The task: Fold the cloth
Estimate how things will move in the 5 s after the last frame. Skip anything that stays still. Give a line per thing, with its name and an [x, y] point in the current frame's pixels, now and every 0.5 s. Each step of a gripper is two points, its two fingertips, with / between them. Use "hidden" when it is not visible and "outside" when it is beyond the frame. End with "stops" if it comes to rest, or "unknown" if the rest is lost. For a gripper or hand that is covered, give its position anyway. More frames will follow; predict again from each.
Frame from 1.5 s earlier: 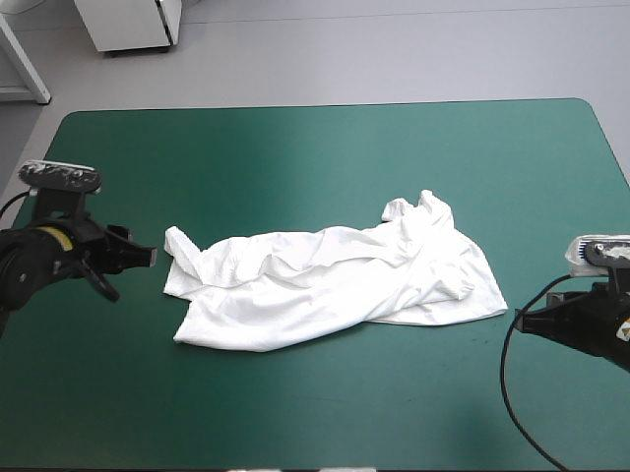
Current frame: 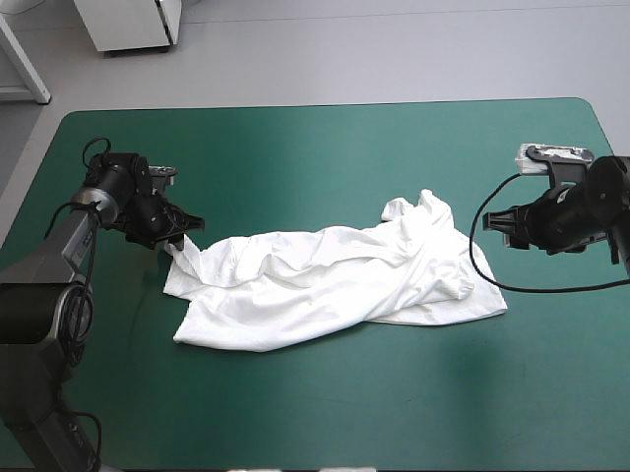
white cloth: [341, 278] [341, 278] [341, 278] [341, 278] [341, 278] [333, 258] [323, 214] [332, 176] [337, 202] [341, 235] [345, 265]
left gripper: [157, 245]/[181, 248] [169, 243]/[183, 245] [179, 241]/[184, 242] [179, 241]/[184, 242] [179, 241]/[184, 242] [167, 204]/[172, 204] [127, 116]/[133, 114] [52, 22]/[58, 20] [82, 52]/[88, 50] [125, 97]/[131, 95] [165, 139]/[171, 138]
right gripper: [510, 246]/[539, 248] [505, 248]/[535, 250] [500, 252]/[531, 253] [497, 270]/[518, 272] [493, 289]/[505, 290] [498, 254]/[504, 255] [525, 146]/[531, 147] [586, 34]/[594, 36] [559, 62]/[566, 63] [522, 107]/[528, 108] [486, 148]/[492, 149]

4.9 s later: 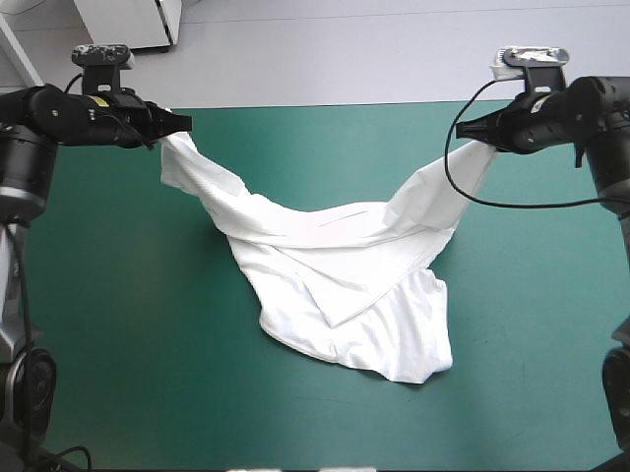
left gripper: [162, 136]/[168, 135] [183, 162]/[188, 161] [193, 177]/[200, 175] [195, 173]/[208, 170] [181, 165]/[198, 162] [173, 176]/[190, 174] [171, 195]/[189, 196] [170, 214]/[188, 217] [180, 215]/[191, 216] [188, 215]/[193, 215] [188, 215]/[193, 215]
right gripper: [489, 146]/[495, 147] [468, 165]/[474, 166] [462, 174]/[470, 175] [460, 173]/[479, 175] [460, 159]/[486, 161] [462, 147]/[490, 149] [463, 138]/[493, 140] [464, 129]/[495, 132] [464, 129]/[495, 132] [460, 151]/[491, 153] [443, 250]/[470, 246]

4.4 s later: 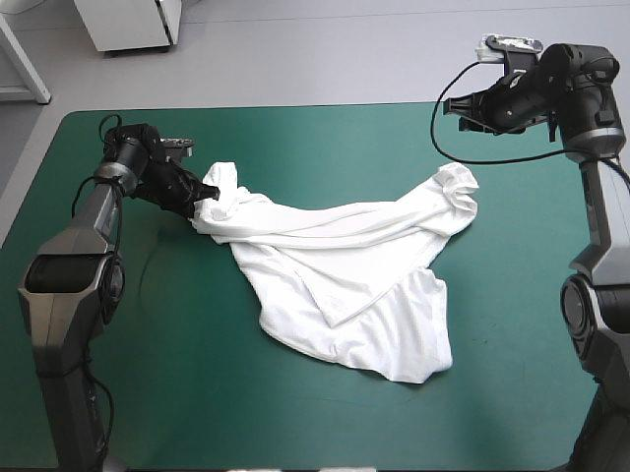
white cloth: [346, 268] [346, 268] [346, 268] [346, 268] [345, 266] [339, 255] [333, 232] [378, 176] [330, 197] [340, 219] [355, 234]
left gripper: [188, 215]/[193, 215] [188, 215]/[193, 215] [188, 215]/[193, 215] [188, 215]/[193, 215] [188, 209]/[193, 209] [186, 182]/[191, 182] [171, 133]/[176, 133] [128, 45]/[134, 44] [24, 35]/[32, 33] [107, 96]/[114, 94] [192, 151]/[198, 150]
right gripper: [464, 130]/[495, 133] [446, 228]/[475, 226] [438, 315]/[465, 308] [431, 360]/[456, 353] [433, 367]/[448, 362] [440, 327]/[449, 324] [462, 268]/[469, 266] [566, 146]/[574, 145] outside outside [463, 169]/[469, 169]

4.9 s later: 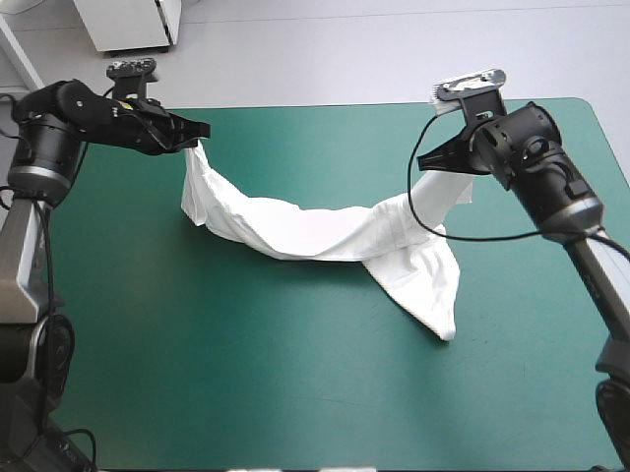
left gripper: [188, 147]/[194, 146] [204, 162]/[209, 161] [205, 164]/[215, 163] [203, 164]/[219, 162] [200, 159]/[217, 158] [193, 179]/[212, 182] [186, 182]/[207, 184] [179, 185]/[202, 185] [181, 209]/[199, 207] [185, 209]/[197, 207] [190, 209]/[196, 207]
right gripper: [460, 170]/[466, 169] [472, 168]/[477, 168] [472, 165]/[484, 166] [470, 162]/[490, 164] [471, 155]/[495, 157] [466, 152]/[490, 154] [461, 151]/[485, 153] [457, 150]/[481, 152] [456, 156]/[481, 158] [454, 219]/[479, 219] [451, 283]/[476, 280]

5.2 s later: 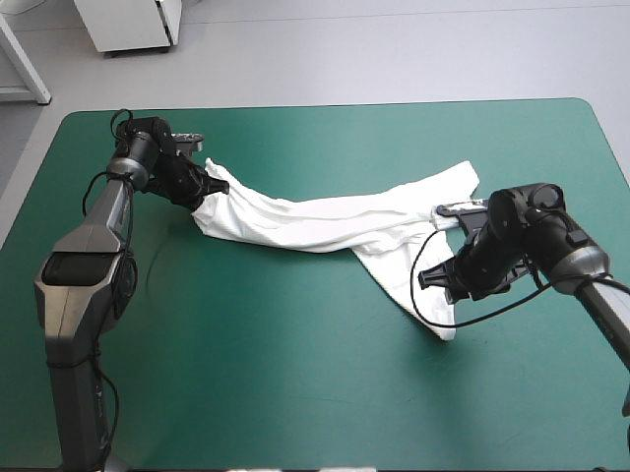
white cloth: [359, 227] [359, 227] [359, 226] [345, 200] [331, 175] [374, 155] [369, 193] [345, 230] [353, 241] [352, 238] [350, 234]
left gripper: [191, 208]/[196, 207] [191, 208]/[196, 207] [190, 206]/[195, 205] [174, 158]/[179, 157] [157, 108]/[163, 107] [113, 30]/[121, 28] [19, 13]/[26, 11] [148, 119]/[154, 118] [199, 174]/[204, 173] [203, 183]/[212, 181] [191, 173]/[211, 171]
right gripper: [450, 302]/[475, 299] [439, 336]/[463, 334] [448, 335]/[456, 334] [469, 263]/[476, 262] [490, 190]/[497, 189] [586, 77]/[594, 76] outside [457, 164]/[463, 163] [465, 165]/[471, 166] [470, 172]/[478, 173] [469, 164]/[491, 166]

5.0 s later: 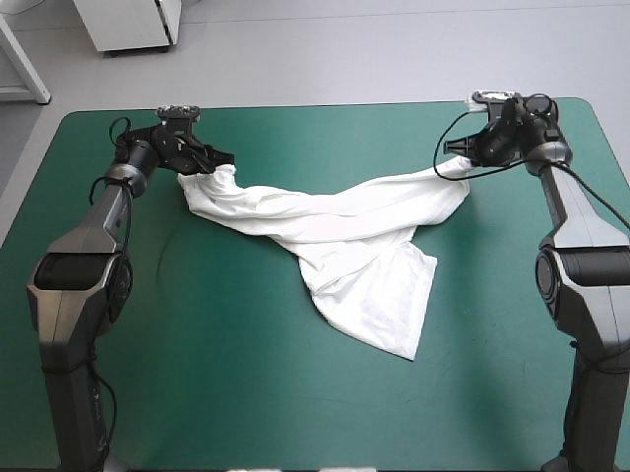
white cloth: [350, 234] [350, 232] [350, 232] [350, 232] [350, 232] [350, 232] [350, 232] [350, 232] [350, 232] [350, 232] [343, 221]
left gripper: [192, 174]/[212, 172] [181, 154]/[203, 154] [165, 158]/[187, 158] [165, 184]/[188, 185] [176, 189]/[188, 189] [180, 188]/[187, 188] [181, 188]/[186, 188] [181, 188]/[186, 188] [182, 187]/[187, 187] [184, 187]/[189, 187] [178, 166]/[183, 165]
right gripper: [470, 164]/[491, 166] [466, 154]/[491, 156] [464, 143]/[490, 145] [461, 141]/[487, 143] [461, 141]/[486, 143] [441, 194]/[468, 192] [422, 257]/[449, 251] [411, 323]/[437, 314] [402, 361]/[423, 352] [401, 360]/[411, 356] [414, 315]/[420, 312]

